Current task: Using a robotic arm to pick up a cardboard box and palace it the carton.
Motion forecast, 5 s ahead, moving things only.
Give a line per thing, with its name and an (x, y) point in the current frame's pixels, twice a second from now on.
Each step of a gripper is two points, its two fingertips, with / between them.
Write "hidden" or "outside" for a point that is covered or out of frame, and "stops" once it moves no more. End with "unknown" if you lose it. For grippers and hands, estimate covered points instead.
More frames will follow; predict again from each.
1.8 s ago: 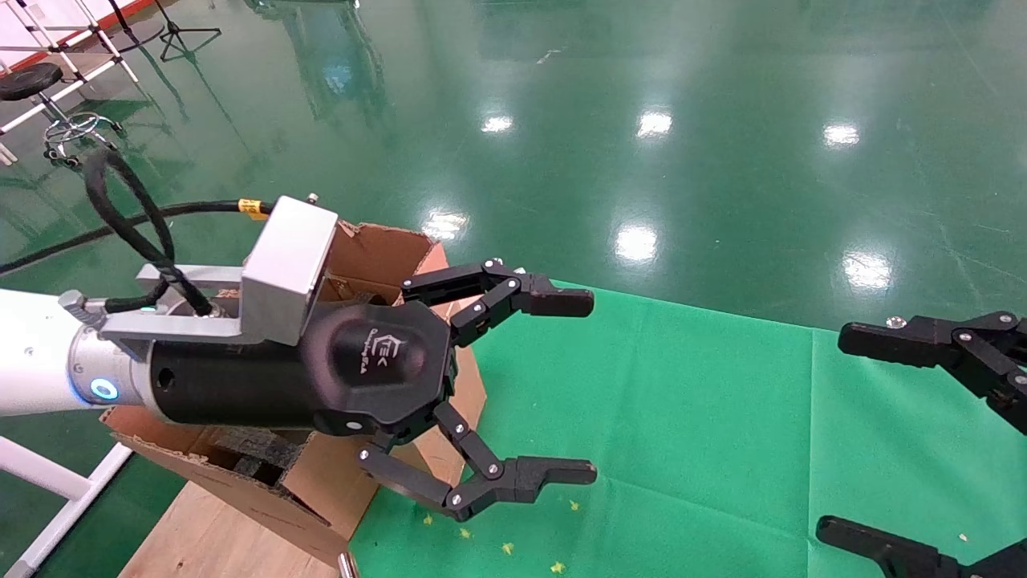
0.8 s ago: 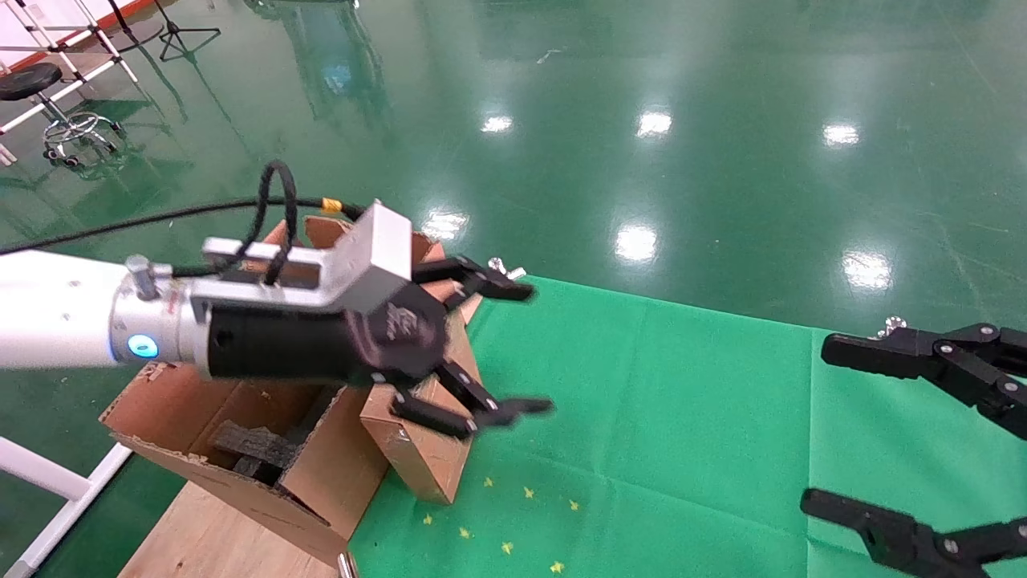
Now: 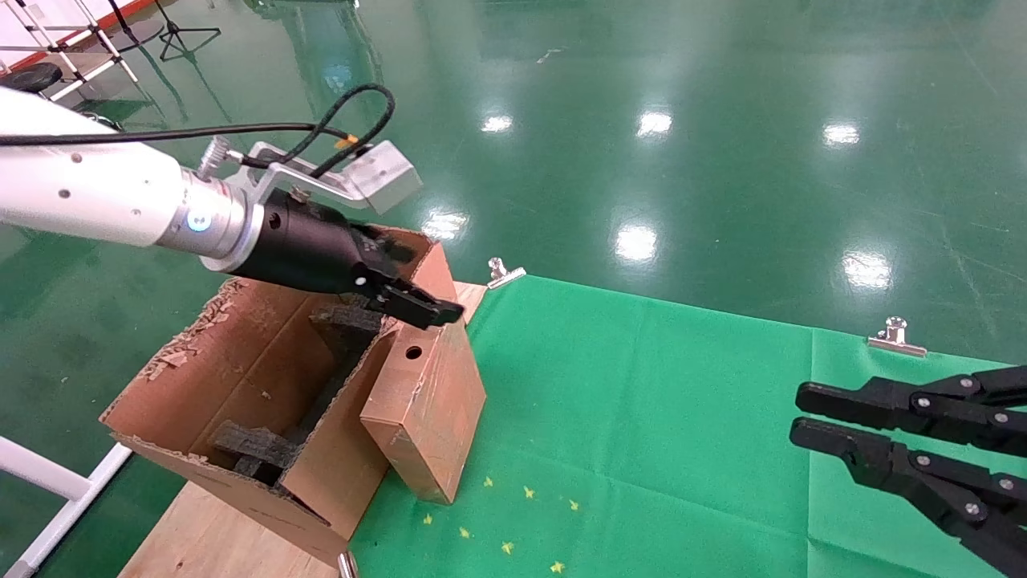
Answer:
small brown cardboard box: (424, 400) (424, 400) (424, 400) (424, 400) (424, 400) (427, 402) (391, 377) (330, 335) (268, 292) (262, 317) (257, 343)
robot's left gripper: (459, 314)/(426, 265) (453, 347)/(405, 319) (462, 363)/(413, 336) (458, 366)/(410, 337) (459, 365)/(414, 339) (454, 361)/(423, 342) (436, 257)/(418, 247) (307, 147)/(289, 138) (258, 249)/(242, 239) (229, 297)/(215, 287) (232, 320)/(218, 312)
robot's right gripper: (948, 492)/(951, 445) (946, 472)/(947, 462) (946, 472)/(947, 462) (946, 471)/(947, 462) (947, 482)/(949, 452) (957, 522)/(964, 424) (987, 571)/(994, 400) outside/(1006, 394) stops

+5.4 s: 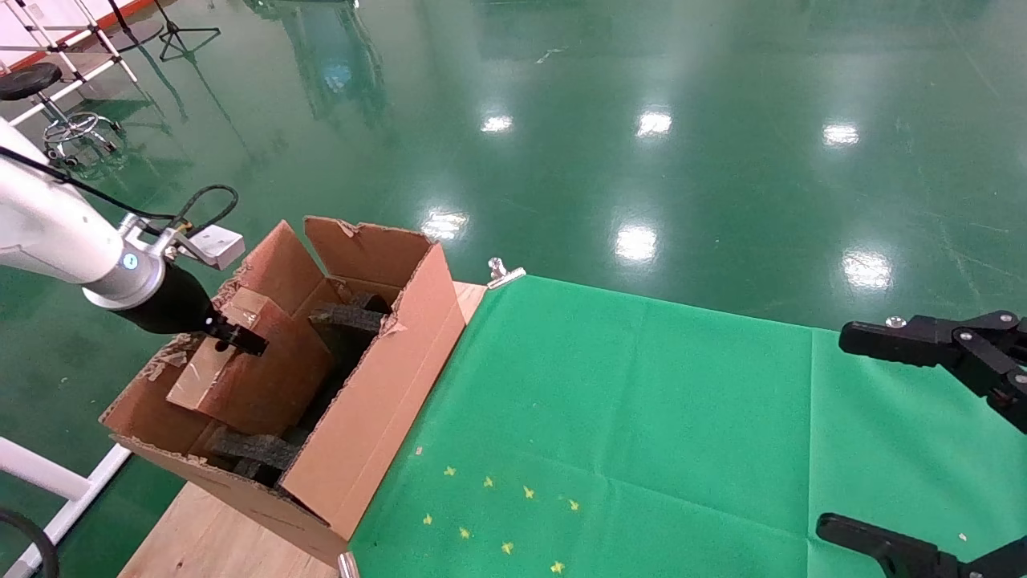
small brown cardboard box: (252, 363) (252, 371) (262, 379) (302, 408) (313, 419) stops
robot's left gripper: (252, 343)/(239, 337) (254, 354)/(241, 349) (256, 356)/(238, 350) (281, 326)/(249, 311) (336, 245)/(297, 221) (376, 249)/(339, 221) (458, 269)/(429, 231) (523, 304)/(501, 247) (570, 370)/(558, 277) (586, 471)/(587, 324) (585, 466)/(586, 321)

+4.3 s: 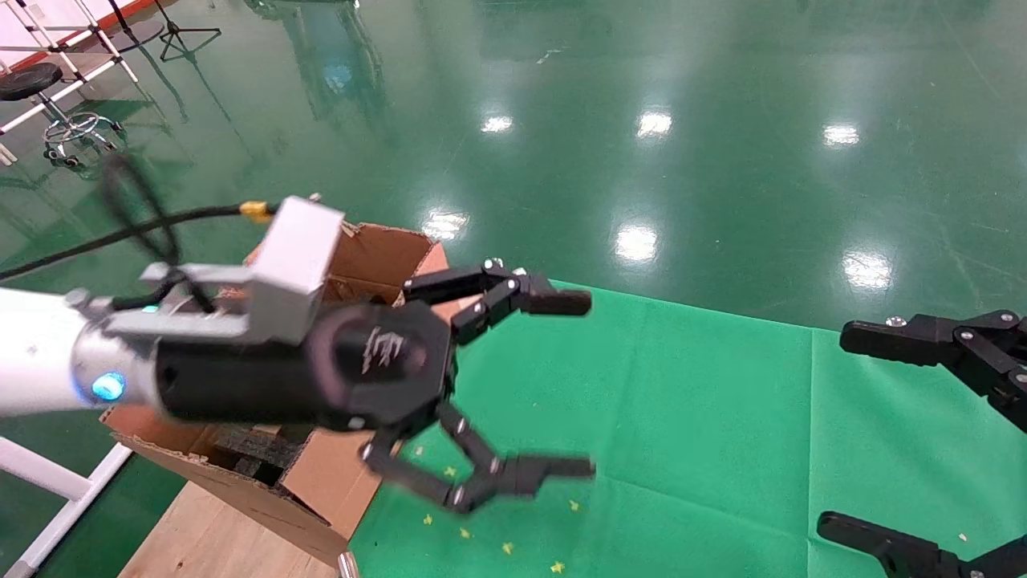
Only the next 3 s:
robot's left gripper: (584, 437)/(581, 308) (585, 473)/(587, 325) (585, 461)/(585, 319) stops

